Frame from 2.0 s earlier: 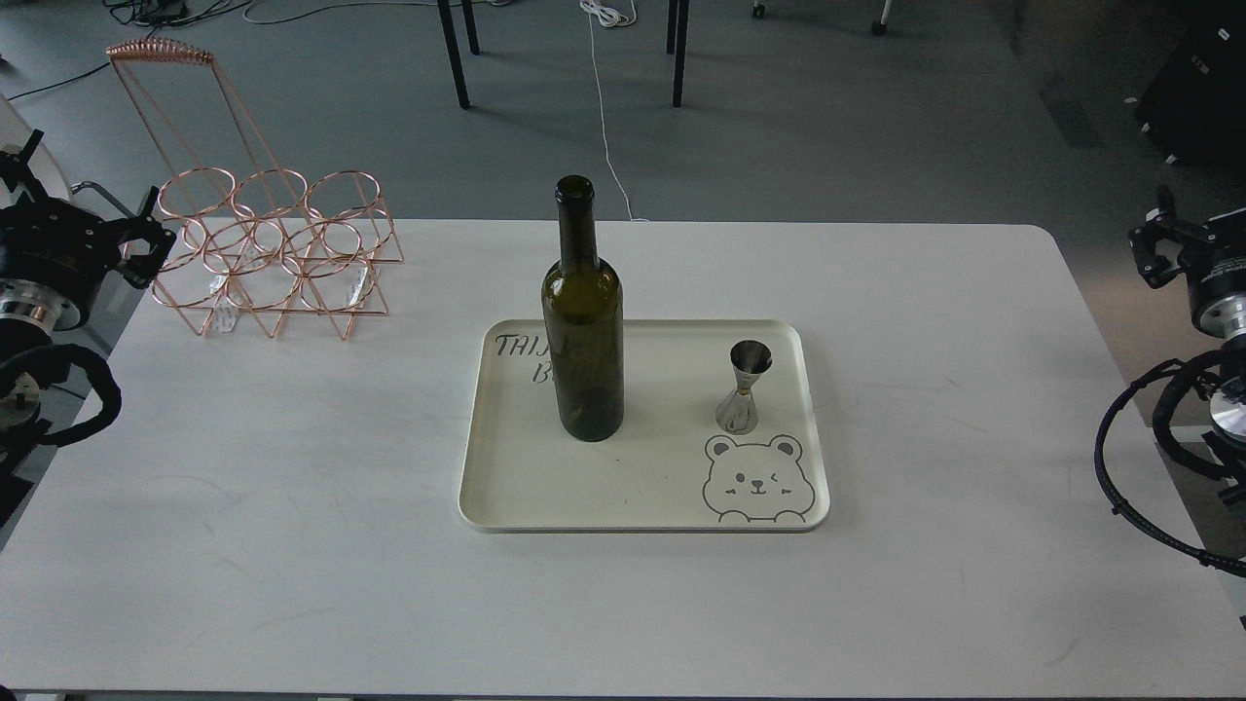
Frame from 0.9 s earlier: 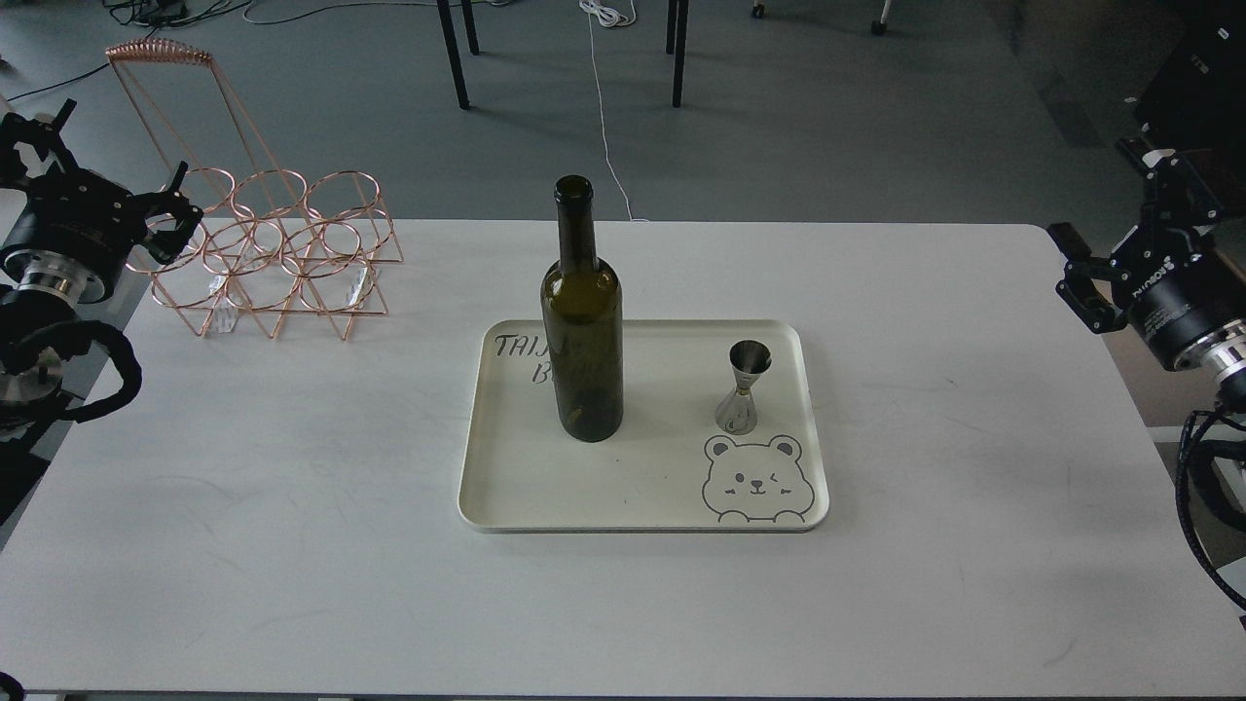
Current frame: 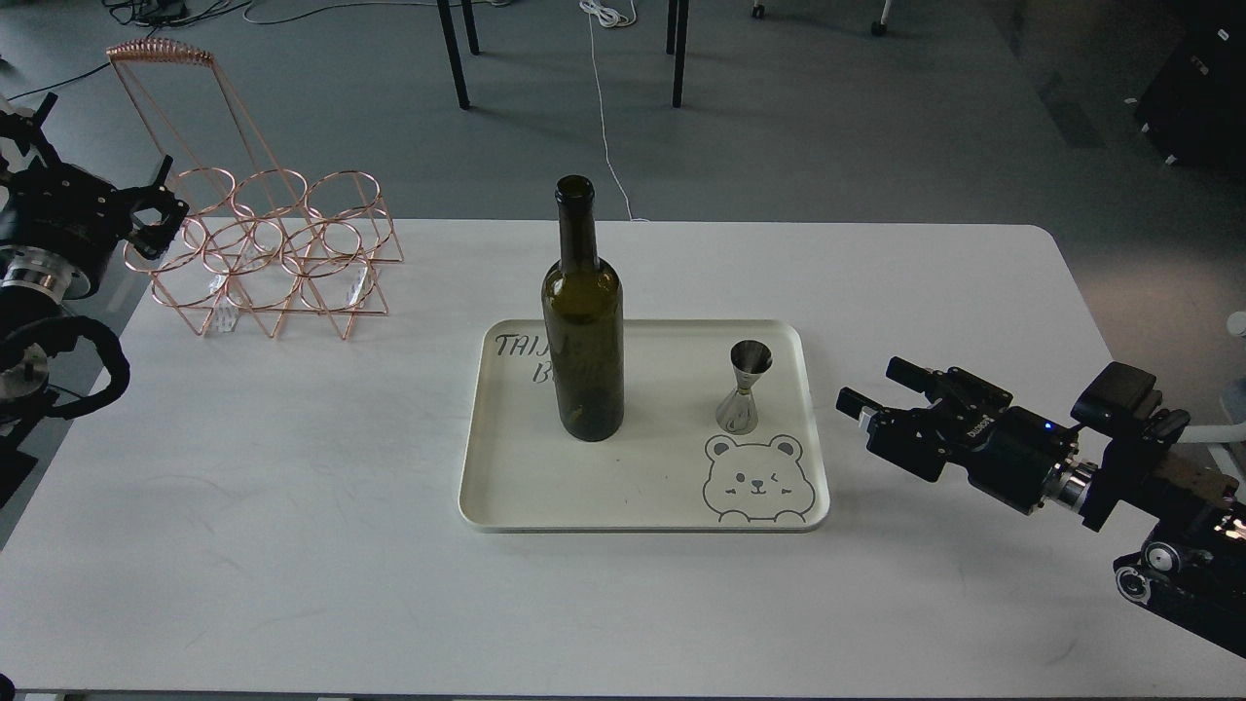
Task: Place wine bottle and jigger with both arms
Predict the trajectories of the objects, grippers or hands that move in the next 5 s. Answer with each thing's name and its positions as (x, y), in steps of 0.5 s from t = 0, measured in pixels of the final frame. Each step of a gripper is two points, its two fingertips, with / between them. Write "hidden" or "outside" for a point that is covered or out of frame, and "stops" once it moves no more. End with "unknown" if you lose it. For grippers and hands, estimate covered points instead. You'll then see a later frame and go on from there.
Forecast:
steel jigger: (744, 386) (744, 386) (743, 384) (741, 379) (769, 358) (908, 298) (976, 369) (983, 376) stops
robot's left gripper: (48, 102)/(156, 154) (5, 91)/(119, 145) (9, 88)/(122, 142) (4, 82)/(118, 137) (2, 77)/(117, 132) outside/(116, 120) (5, 56)/(121, 113) (2, 53)/(119, 111) outside/(114, 109) outside/(80, 101) outside/(86, 65)
robot's right gripper: (841, 399)/(884, 372) (779, 402)/(814, 370) (740, 392)/(762, 371) (732, 383)/(740, 376) (738, 366)/(740, 364) (926, 296)/(929, 294) (967, 370)/(979, 366) (960, 377)/(995, 366) (1025, 427)/(1087, 405) (1116, 142)/(1178, 150) (1108, 7)/(1108, 75)

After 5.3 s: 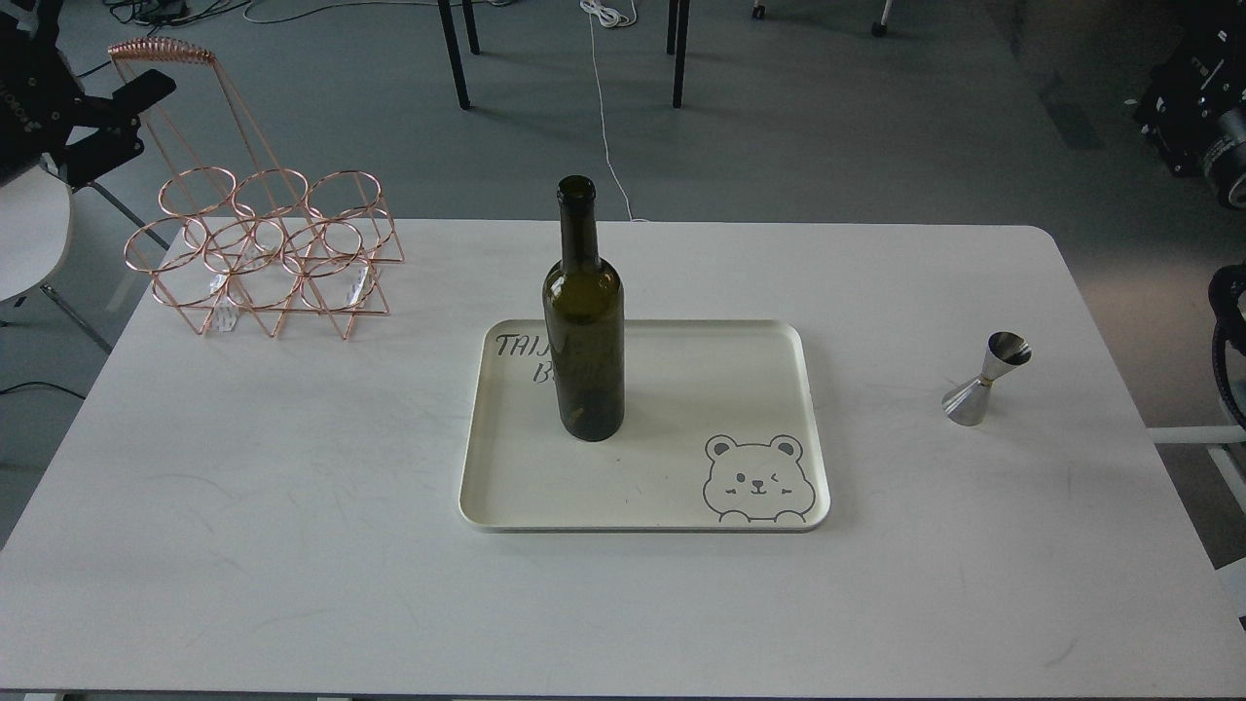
dark green wine bottle: (584, 323) (584, 323) (584, 323) (584, 323) (584, 323) (575, 271) (402, 173) (269, 119) (268, 128) (284, 145) (299, 165)
robot's left gripper: outside/(163, 70) (390, 144)/(339, 155) (546, 238)/(487, 186) (605, 258)/(554, 208) (608, 243)/(587, 223) (595, 205)/(583, 194) (378, 36)/(366, 28) outside (241, 7)/(230, 2) (248, 30)/(235, 25) (283, 54)/(258, 45)
robot's right gripper: outside/(1166, 62) outside/(1174, 110) outside/(1197, 91) outside/(1204, 95) outside/(1209, 96) outside/(1205, 98) outside/(1209, 96) outside/(1202, 92) outside/(1207, 96) stops

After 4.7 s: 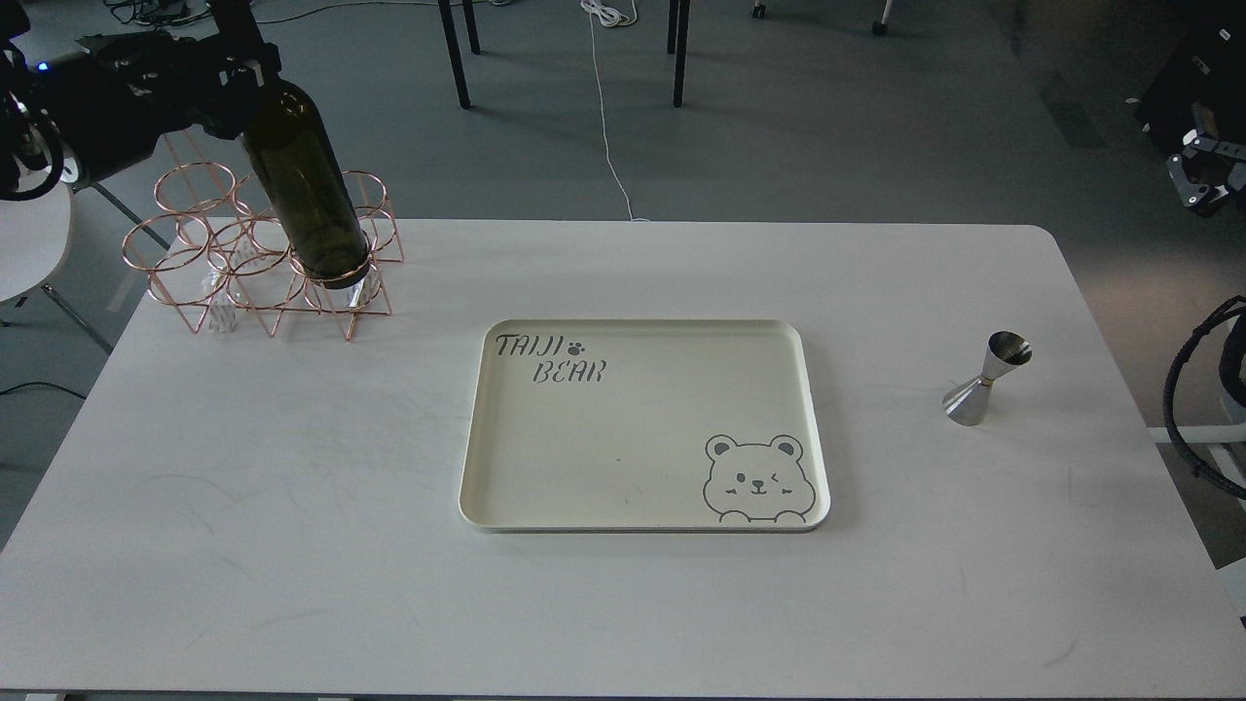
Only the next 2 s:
dark green wine bottle: (294, 156) (302, 175) (306, 198) (310, 212) (310, 212)
robot's left gripper: (268, 45)/(253, 40) (280, 58)/(244, 47) (285, 48)/(212, 24) outside outside/(53, 46)
robot's right gripper: outside/(1208, 99) outside/(1215, 101) outside/(1216, 99) outside/(1232, 104) outside

